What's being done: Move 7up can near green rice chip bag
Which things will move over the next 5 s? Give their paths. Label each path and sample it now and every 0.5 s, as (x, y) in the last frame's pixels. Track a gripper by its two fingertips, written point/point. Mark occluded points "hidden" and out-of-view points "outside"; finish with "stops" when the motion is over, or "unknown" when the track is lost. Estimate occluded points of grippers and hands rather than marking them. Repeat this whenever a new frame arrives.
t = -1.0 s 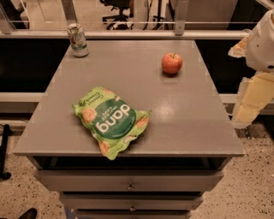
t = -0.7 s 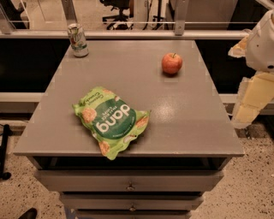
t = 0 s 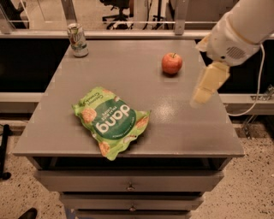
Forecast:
robot gripper: (194, 105)/(197, 47) (157, 80)/(169, 35) (143, 72)/(159, 30) (137, 67)/(154, 28) (118, 57)/(139, 25) (99, 50)/(122, 23) (80, 49)/(102, 24) (69, 49)/(91, 26) (63, 48)/(83, 27) (62, 47)/(80, 27) (62, 47)/(78, 28)

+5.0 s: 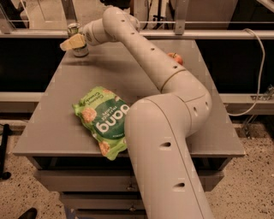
7up can: (78, 40) (81, 37) (85, 34) (90, 34) (100, 42) (105, 51) (113, 61) (116, 70) (115, 74) (113, 76) (115, 78)
robot gripper: (62, 47)/(78, 28) (68, 41)/(81, 27) (74, 36)/(84, 26) (81, 36)/(89, 27) (91, 45)/(98, 34) (97, 55)/(105, 43) (105, 66)/(113, 51) (108, 75)/(115, 58) (107, 80)/(114, 62) (104, 85)/(112, 61) (108, 93)/(117, 58)

